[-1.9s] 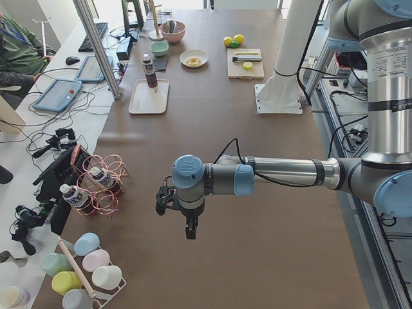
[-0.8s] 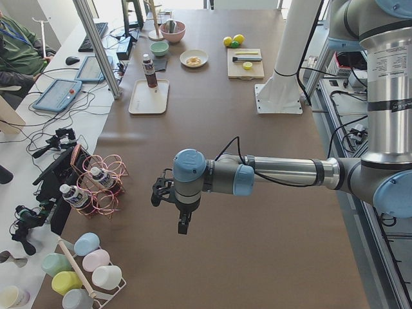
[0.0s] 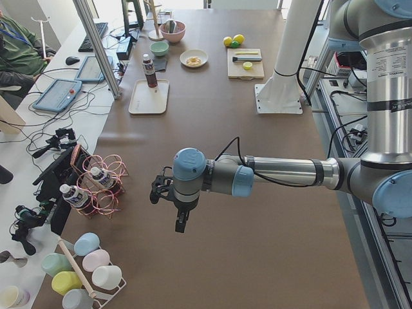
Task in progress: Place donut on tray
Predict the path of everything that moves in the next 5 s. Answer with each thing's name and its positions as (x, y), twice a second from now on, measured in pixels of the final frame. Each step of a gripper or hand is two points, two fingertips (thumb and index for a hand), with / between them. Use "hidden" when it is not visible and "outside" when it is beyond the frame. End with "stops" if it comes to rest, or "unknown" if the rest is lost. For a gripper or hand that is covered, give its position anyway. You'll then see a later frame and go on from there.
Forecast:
white plate: (194, 58) (194, 58) (194, 58) (194, 58) (194, 58) (194, 58) (194, 58) (194, 59) (194, 59) (191, 61) (189, 70)
white reacher stick: (44, 40) (44, 39) (43, 39) (39, 38) (34, 38) stops
hand on the left: (39, 73)/(37, 79) (39, 73)/(37, 79) (40, 73)/(38, 78) (40, 67)/(40, 72) (39, 57)/(43, 63) (39, 53)/(44, 59) (39, 51)/(44, 56) stops
hand on the right: (44, 57)/(47, 61) (45, 58)/(47, 61) (45, 58)/(47, 62) (41, 56)/(44, 60) (35, 53)/(39, 56) (34, 54)/(38, 59) (35, 58)/(38, 63) (35, 62)/(38, 68) stops
robot's left gripper: (181, 228)/(187, 205) (178, 222)/(185, 199) (170, 207)/(178, 184) (160, 192)/(169, 171) (160, 172)/(166, 152) (161, 166)/(167, 147) (160, 165)/(166, 146) (160, 165)/(166, 145) (160, 164)/(166, 145) (157, 157)/(162, 137) (160, 139)/(162, 120)
robot's right gripper: (208, 10)/(207, 5) (207, 10)/(205, 5) (204, 11)/(202, 6) (198, 22)/(197, 17) (196, 39)/(195, 34) (196, 50)/(196, 46) (196, 55)/(197, 52) (196, 55)/(196, 54) (196, 53)/(196, 53) (193, 55)/(193, 55) (189, 66)/(189, 66)

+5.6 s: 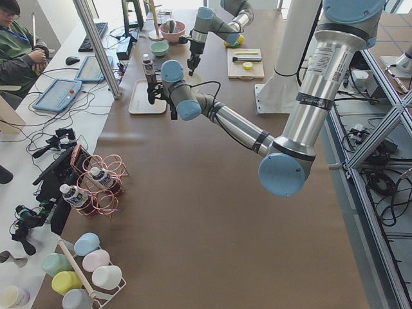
white plate: (187, 81) (184, 87) (182, 91) (182, 92) (182, 92) (182, 92) (182, 92) (182, 92) (182, 92) (181, 94) (177, 95)
robot's left gripper: (174, 118)/(174, 101) (179, 110)/(180, 97) (180, 107)/(180, 99) (182, 107)/(183, 100) (185, 107)/(185, 102) (185, 107)/(186, 103) (186, 106)/(186, 103) (186, 106)/(186, 104) (186, 105)/(186, 104) (186, 105)/(186, 104) (182, 109)/(182, 108)
robot's right gripper: (190, 77)/(190, 76) (193, 80)/(194, 79) (194, 81)/(194, 81) (194, 81)/(194, 81) (193, 81)/(194, 81) (193, 81)/(193, 81) (193, 81)/(193, 80) (193, 80)/(193, 80) (193, 80)/(193, 80) (191, 78)/(196, 77) (192, 72)/(199, 70)

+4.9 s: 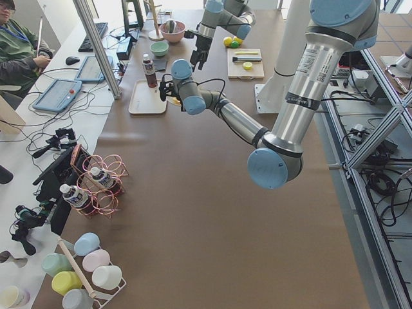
white plate: (180, 95) (164, 95) (148, 95) (141, 94) (146, 95) (150, 96) stops
glazed donut: (179, 100) (163, 99) (147, 99) (141, 98) (145, 99) (150, 100) (150, 100) hidden hidden (151, 100) (151, 100)
robot's left gripper: (184, 108)/(184, 108) (167, 111)/(167, 110) (151, 108)/(151, 107) (144, 106)/(144, 106) (150, 107)/(150, 106) (154, 106)/(154, 104) (146, 113)/(145, 102) (148, 128)/(150, 115) (146, 166)/(152, 149) (156, 217)/(164, 195) (170, 238)/(177, 214)
robot's right gripper: (192, 72)/(199, 71) (193, 71)/(199, 68) (188, 66)/(193, 62) (183, 52)/(185, 46) (186, 30)/(184, 24) (189, 15)/(187, 10) (190, 11)/(188, 6) (192, 10)/(190, 5) (197, 11)/(196, 5) (201, 11)/(199, 5) (201, 11)/(200, 5)

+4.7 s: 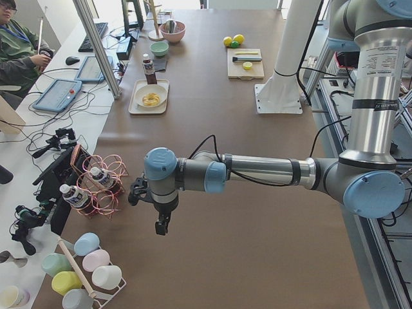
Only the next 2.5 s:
hand on the left: (44, 55)/(50, 59) (43, 61)/(47, 65) (42, 66)/(44, 70) (41, 70)/(42, 74) stops
hand on the right: (38, 67)/(40, 71) (39, 64)/(41, 68) (40, 61)/(43, 65) (41, 59)/(44, 63) stops
robot's left gripper: (164, 230)/(172, 207) (170, 239)/(177, 215) (172, 242)/(178, 218) (175, 245)/(182, 221) stops

